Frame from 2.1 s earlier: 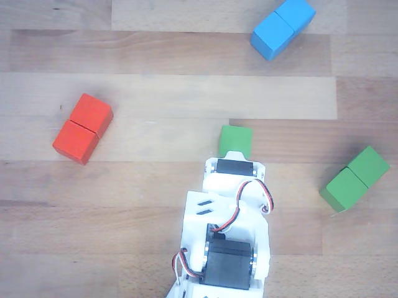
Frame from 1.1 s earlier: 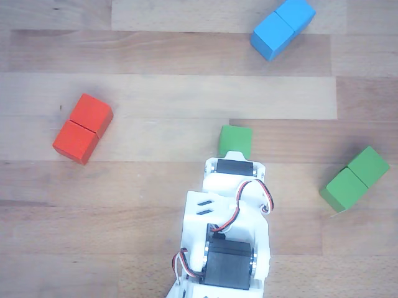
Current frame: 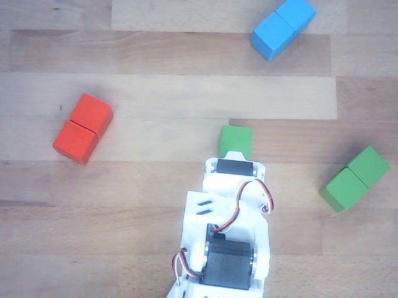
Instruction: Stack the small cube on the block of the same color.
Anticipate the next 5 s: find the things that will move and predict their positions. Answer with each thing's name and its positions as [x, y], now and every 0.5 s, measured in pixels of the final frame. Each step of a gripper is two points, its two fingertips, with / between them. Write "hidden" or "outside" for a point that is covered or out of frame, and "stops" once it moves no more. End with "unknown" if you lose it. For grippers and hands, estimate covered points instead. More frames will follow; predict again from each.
white robot gripper: [234, 153]/[234, 161] [234, 153]/[234, 161] [238, 138]/[238, 146] [240, 120]/[238, 136] [239, 115]/[237, 148] [239, 114]/[236, 153] [238, 121]/[236, 160] [238, 121]/[236, 160] [238, 121]/[236, 157] [237, 122]/[236, 155] [237, 126]/[236, 155]

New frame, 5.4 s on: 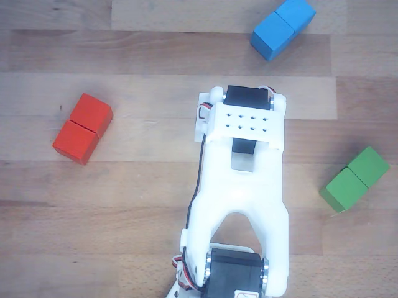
white robot gripper: [237, 129]/[236, 155] [248, 104]/[244, 132] [323, 73]/[312, 101] [341, 105]/[327, 130] [360, 136]/[342, 158] [375, 162]/[354, 181] [372, 164]/[352, 183] [372, 164]/[352, 183] [373, 163]/[352, 183] [380, 156]/[351, 183] [363, 119]/[338, 151]

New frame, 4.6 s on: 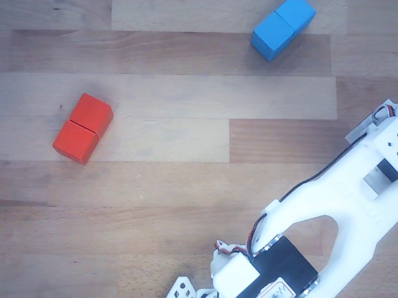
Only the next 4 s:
white robot gripper: [382, 155]/[351, 183] [359, 110]/[335, 143] [248, 73]/[244, 117] [223, 87]/[223, 128] [221, 126]/[221, 150] [222, 145]/[222, 154] [227, 150]/[226, 159] stops

